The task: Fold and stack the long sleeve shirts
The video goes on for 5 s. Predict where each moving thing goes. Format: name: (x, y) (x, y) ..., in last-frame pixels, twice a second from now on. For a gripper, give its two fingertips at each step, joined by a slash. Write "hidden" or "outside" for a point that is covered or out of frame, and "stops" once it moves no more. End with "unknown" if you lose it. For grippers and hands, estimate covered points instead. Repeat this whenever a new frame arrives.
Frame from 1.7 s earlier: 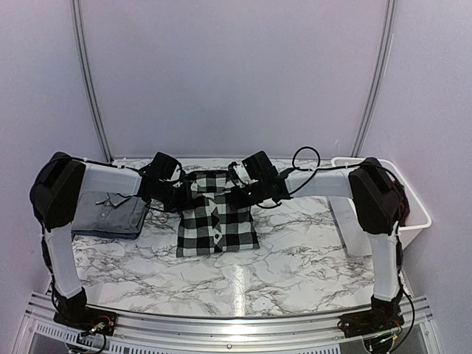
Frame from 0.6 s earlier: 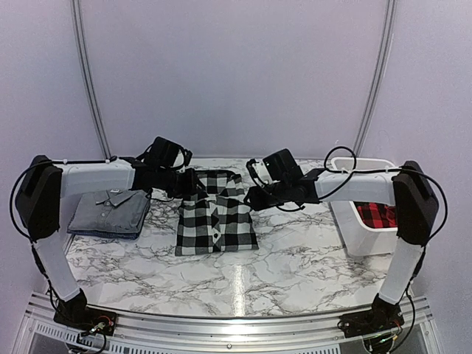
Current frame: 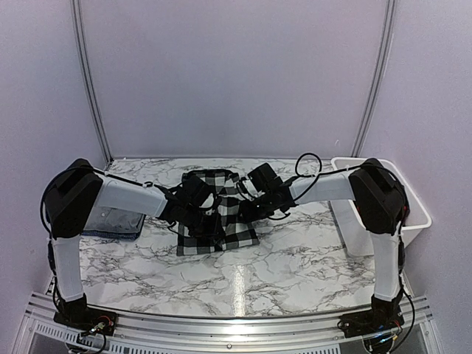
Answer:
black and white plaid shirt: (215, 212) (215, 212) (215, 212) (215, 212) (215, 212) (215, 212) (215, 212) (215, 212) (216, 221) (211, 212) (215, 201)
robot's left gripper: (222, 237)/(224, 236) (219, 232)/(222, 231) (187, 222)/(192, 221) (173, 242)/(179, 241) (170, 255)/(176, 254) (176, 258)/(181, 258) (175, 253)/(182, 254) (181, 255)/(182, 255) (181, 253)/(181, 253) (172, 214)/(172, 214) (195, 189)/(195, 189)
robot's right gripper: (239, 217)/(249, 214) (227, 202)/(237, 199) (219, 217)/(236, 210) (233, 210)/(252, 204) (256, 246)/(266, 243) (255, 249)/(262, 245) (255, 249)/(259, 246) (255, 247)/(255, 247) (257, 253)/(257, 253) (242, 214)/(242, 214) (244, 189)/(244, 189)

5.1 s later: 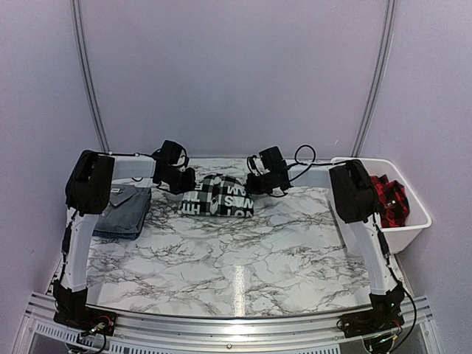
black and white plaid shirt: (218, 198) (223, 242) (221, 227) stops
robot's left gripper: (197, 189)/(197, 189) (190, 222)/(190, 222) (183, 200)/(183, 200) (174, 187)/(188, 182) (194, 207)/(195, 206) (199, 222)/(200, 222) (191, 215)/(194, 215) (186, 244)/(189, 243) (174, 229)/(183, 226) (170, 232)/(181, 228) (171, 236)/(181, 232)
robot's right gripper: (245, 190)/(245, 190) (252, 222)/(252, 222) (253, 198)/(253, 198) (249, 189)/(256, 188) (225, 201)/(231, 199) (234, 224)/(239, 222) (242, 225)/(248, 223) (249, 241)/(255, 239) (215, 212)/(230, 208) (213, 224)/(231, 217) (230, 213)/(249, 207)

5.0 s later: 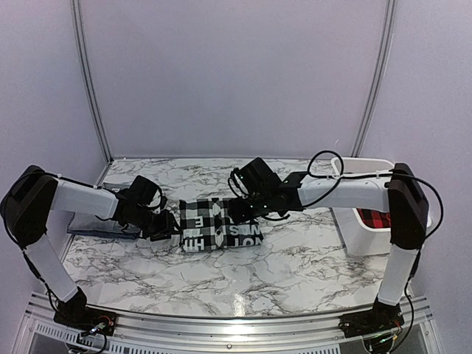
black and white plaid shirt: (220, 224) (220, 224) (220, 224) (220, 224) (220, 224) (213, 223) (199, 218) (182, 209) (161, 198) (153, 191) (149, 190)
robot's left gripper: (171, 236)/(181, 232) (174, 235)/(183, 231) (176, 232)/(181, 229) (176, 230)/(184, 226) (181, 229)/(190, 225) (186, 229)/(186, 229) (169, 207)/(169, 207) (154, 198)/(154, 198) (136, 179)/(136, 179) (135, 166)/(135, 166) (136, 166)/(136, 166)
robot's right gripper: (230, 213)/(249, 207) (253, 227)/(262, 225) (257, 235)/(264, 233) (256, 235)/(263, 233) (256, 237)/(265, 235) (254, 232)/(267, 229) (252, 219)/(266, 217) (244, 224)/(257, 222) (230, 227)/(242, 224) (208, 214)/(215, 213) (175, 217)/(180, 217)

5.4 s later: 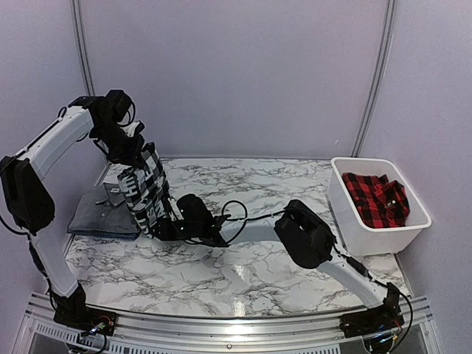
black and white plaid shirt: (145, 191) (152, 194) (195, 209) (223, 229) (224, 229) (226, 229) (228, 229) (232, 229) (244, 230) (251, 230) (251, 230)
robot's left gripper: (143, 165)/(143, 165) (151, 171)/(151, 171) (215, 189)/(223, 189) (223, 188)/(248, 187) (179, 228)/(195, 228) (185, 237)/(196, 237) (194, 244)/(207, 244) (162, 214)/(176, 212) (147, 219)/(162, 219) (139, 210)/(156, 215) (133, 208)/(147, 215)
robot's right gripper: (152, 231)/(157, 231) (164, 240)/(173, 240) (241, 182)/(254, 183) (266, 201)/(284, 202) (255, 235)/(270, 234) (253, 236)/(265, 236) (266, 227)/(276, 228) (260, 231)/(267, 231) (276, 229)/(276, 229) (286, 230)/(293, 230) (286, 225)/(295, 225)

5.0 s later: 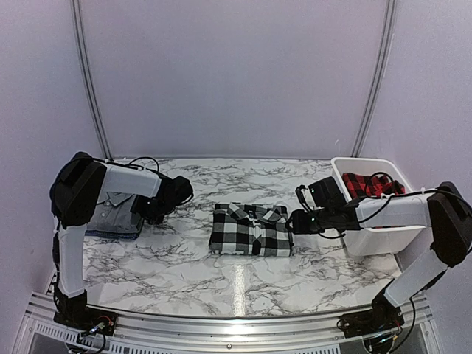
folded grey shirt: (111, 210) (111, 210) (111, 210) (125, 213) (150, 216) (157, 215) stops
folded blue checked shirt: (110, 215) (110, 215) (111, 215) (124, 218) (150, 221) (156, 221) stops
robot's left gripper: (133, 208)/(146, 214) (133, 211)/(144, 217) (140, 217)/(141, 217) (161, 220)/(161, 220) (185, 222)/(186, 222) (191, 219)/(197, 220) (196, 202)/(214, 203) (207, 223)/(223, 224) (210, 232)/(226, 233) (222, 233)/(227, 233) (226, 224)/(226, 224)
robot's right gripper: (286, 225)/(295, 225) (285, 226)/(294, 226) (284, 225)/(293, 225) (284, 226)/(293, 227) (285, 228)/(294, 228) (285, 228)/(294, 228) (282, 225)/(295, 226) (280, 227)/(294, 227) (280, 232)/(293, 233) (276, 231)/(281, 231) (276, 219)/(276, 219)

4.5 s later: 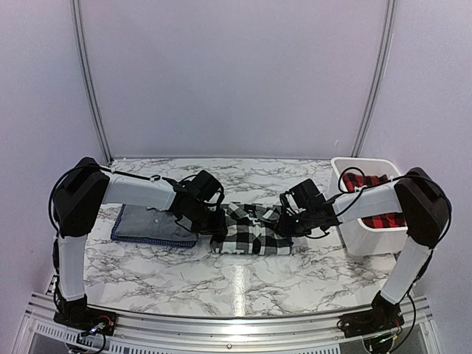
black and white plaid shirt: (251, 229) (252, 225) (227, 196) (169, 195) (156, 203) (157, 207) stops
robot's left gripper: (221, 233)/(227, 233) (226, 225)/(226, 225) (205, 186)/(205, 186) (147, 184)/(147, 184) (131, 195)/(131, 195) (111, 198)/(126, 193) (141, 192)/(149, 190) (182, 206)/(189, 205) (209, 214)/(219, 214) (208, 219)/(219, 219) (209, 226)/(221, 227)
robot's right gripper: (275, 231)/(282, 231) (276, 221)/(276, 221) (252, 194)/(252, 194) (191, 193)/(191, 193) (180, 202)/(180, 202) (190, 213)/(200, 215) (202, 200)/(212, 201) (238, 197)/(252, 198) (254, 188)/(277, 189) (263, 189)/(288, 189) (264, 194)/(289, 194)

